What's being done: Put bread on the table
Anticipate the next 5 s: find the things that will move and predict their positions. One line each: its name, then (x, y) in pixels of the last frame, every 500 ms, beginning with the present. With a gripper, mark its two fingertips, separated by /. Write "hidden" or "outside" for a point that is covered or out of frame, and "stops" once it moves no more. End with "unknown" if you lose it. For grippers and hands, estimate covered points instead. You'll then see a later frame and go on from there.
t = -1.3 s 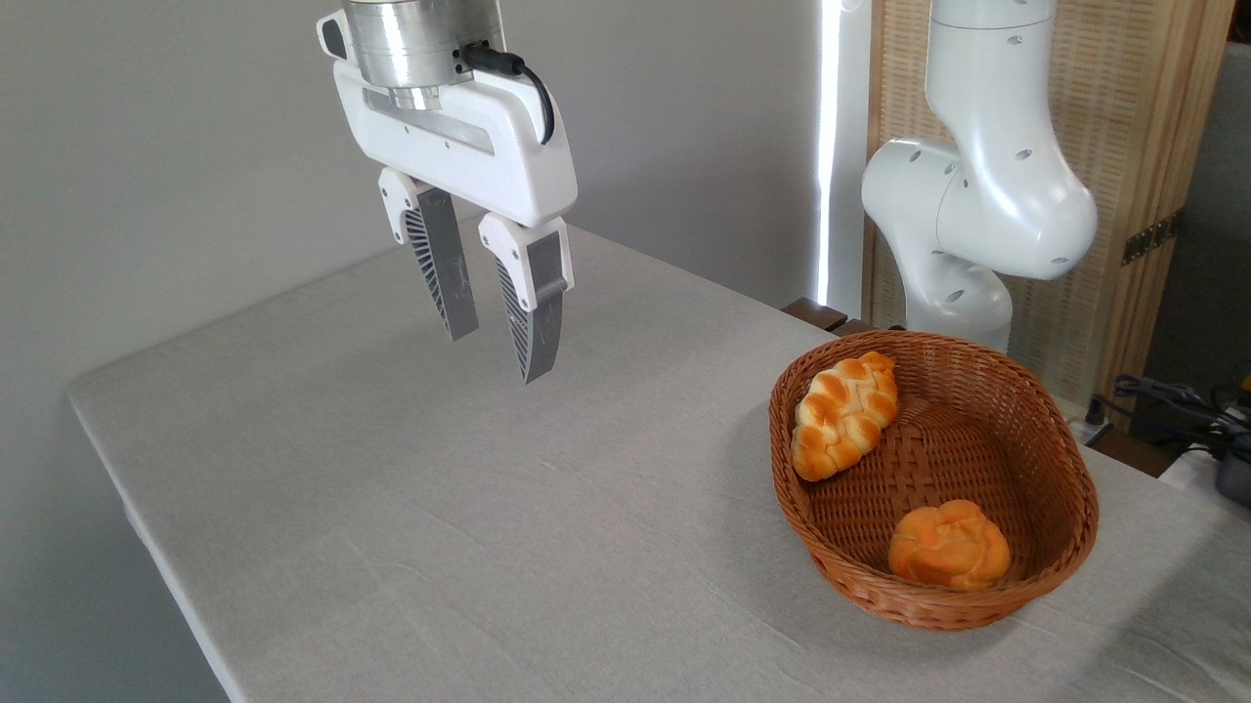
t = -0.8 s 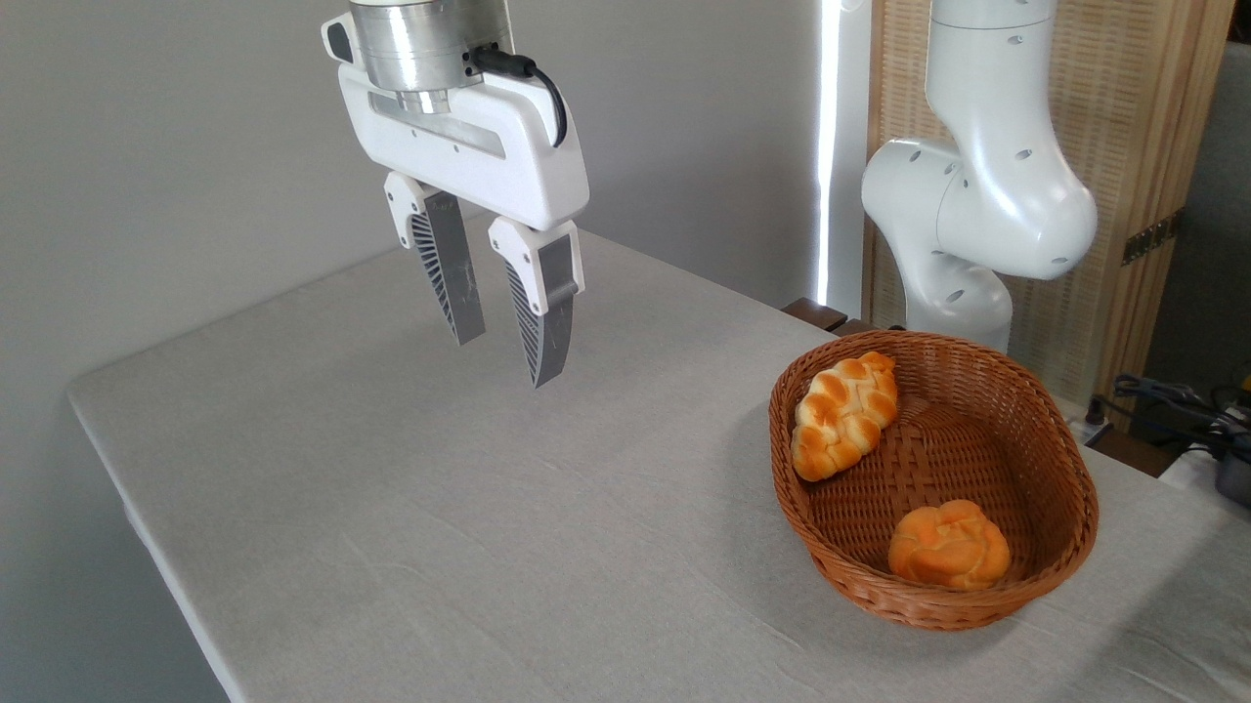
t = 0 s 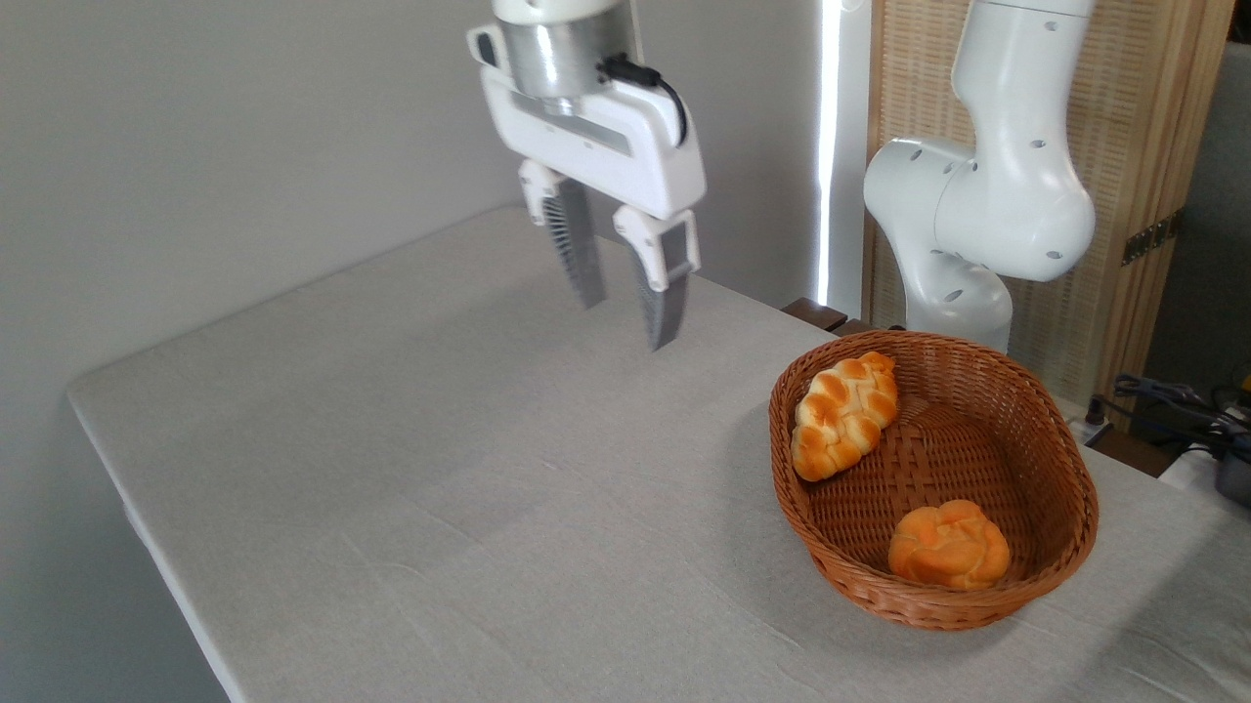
long braided bread: (844, 414) (844, 414) (844, 414) (844, 414) (844, 414) (843, 415) (838, 416) (833, 416) (851, 428) (867, 413) (646, 363)
robot gripper: (594, 305)/(665, 346) (698, 324)/(778, 376) (758, 338)/(839, 399) (781, 358)/(858, 421) (797, 381)/(869, 444) (799, 396)/(866, 459) (799, 401)/(855, 456) (805, 404)/(850, 449) (829, 415)/(869, 457) (842, 393)/(885, 434) (624, 350)/(662, 381)

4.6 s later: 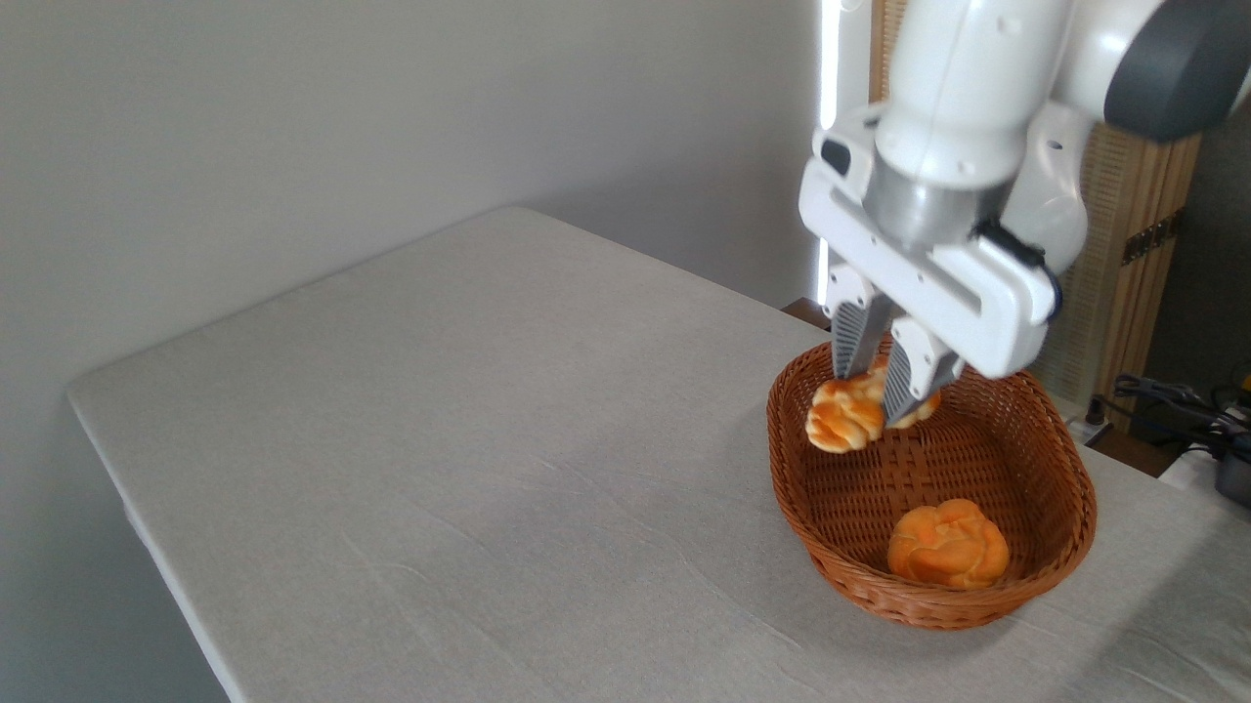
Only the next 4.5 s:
long braided bread: (870, 408) (590, 351) (441, 390) (409, 426) (402, 471) stops
robot gripper: (844, 387)/(887, 428) (569, 341)/(606, 369) (430, 384)/(451, 407) (401, 420)/(415, 445) (388, 416)/(409, 456) (405, 392)/(440, 435) (431, 364)/(480, 408) (456, 336)/(520, 380) stops

